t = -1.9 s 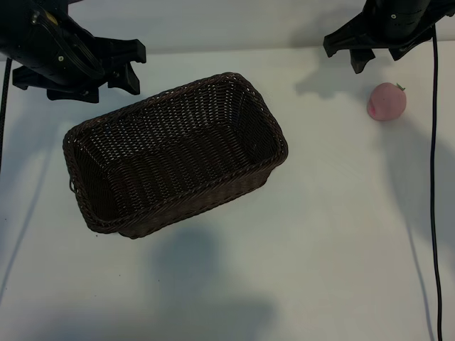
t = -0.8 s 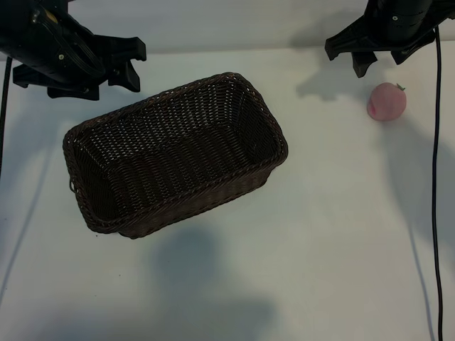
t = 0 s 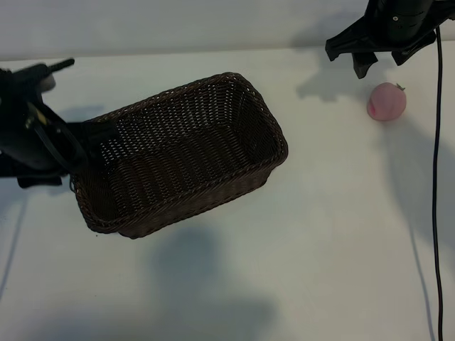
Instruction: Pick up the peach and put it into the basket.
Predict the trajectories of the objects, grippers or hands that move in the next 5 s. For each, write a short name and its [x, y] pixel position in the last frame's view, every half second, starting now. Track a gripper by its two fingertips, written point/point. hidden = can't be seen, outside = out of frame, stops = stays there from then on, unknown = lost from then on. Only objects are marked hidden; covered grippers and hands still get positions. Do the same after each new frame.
dark brown wicker basket: [176, 154] [176, 154] [187, 154] [195, 151] [212, 121] [227, 112] [243, 131] stops
robot's left gripper: [64, 179]/[99, 167] [90, 198]/[121, 186] [105, 192]/[111, 189] [111, 176]/[116, 174] [124, 147]/[129, 145] [146, 120]/[151, 118] [167, 136]/[172, 135] [159, 136]/[185, 131] [119, 98]/[155, 93] [113, 88]/[149, 83] [113, 89]/[149, 84]
robot's right gripper: [360, 74]/[393, 63] [361, 76]/[394, 65] [362, 76]/[393, 65] [363, 75]/[393, 65] [363, 76]/[393, 66] [364, 77]/[394, 67] [364, 78]/[394, 68] [364, 78]/[394, 68] [364, 78]/[394, 68] [361, 71]/[391, 66] [369, 83]/[398, 81]

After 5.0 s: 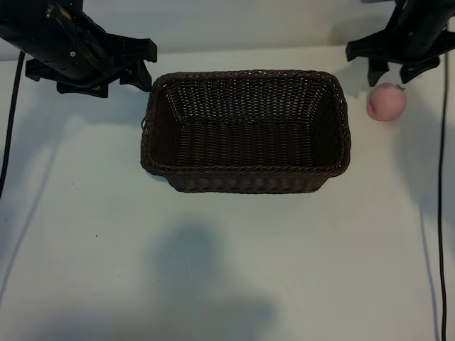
pink peach: [387, 102] [389, 101] [395, 100] [413, 79] [345, 82] [290, 93] [277, 121] [274, 129] [280, 135] stops
robot's right gripper: [371, 83]/[400, 80] [385, 87]/[413, 87] [394, 98]/[397, 98] [418, 61]/[421, 61] [338, 69]/[341, 68] [284, 79]/[287, 78] [265, 120]/[268, 119] [252, 110]/[277, 104] [284, 69]/[311, 63] [352, 42]/[380, 38] [369, 61]/[398, 57]

